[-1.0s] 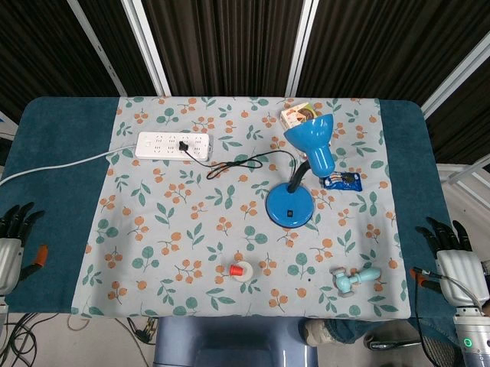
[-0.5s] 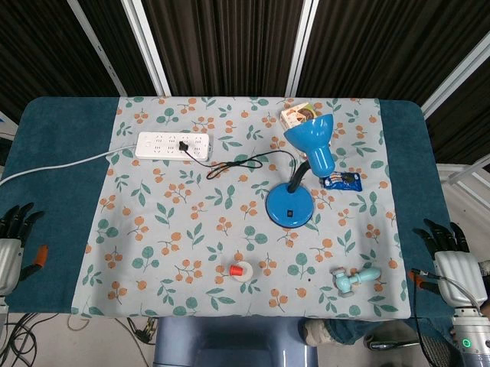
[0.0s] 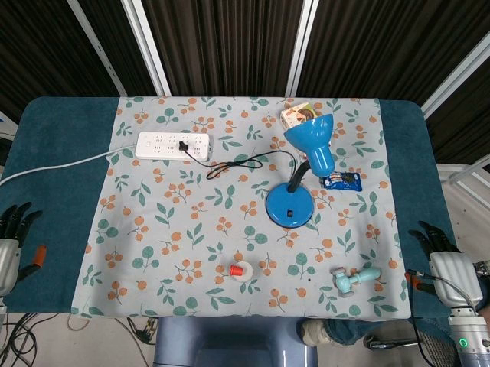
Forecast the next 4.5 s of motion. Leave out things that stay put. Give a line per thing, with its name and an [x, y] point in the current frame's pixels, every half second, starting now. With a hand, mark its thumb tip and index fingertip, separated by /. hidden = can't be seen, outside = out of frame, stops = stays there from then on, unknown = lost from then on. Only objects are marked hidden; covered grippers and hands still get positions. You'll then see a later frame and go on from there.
right robot hand: [406, 274]/[409, 232] [382, 271]/[377, 230] [344, 256]/[333, 222] [322, 247]/[311, 214] [308, 244]/[296, 212] [303, 244]/[290, 212] [301, 245]/[288, 213] [302, 245]/[288, 212] [308, 241]/[295, 207] [316, 238]/[306, 200]

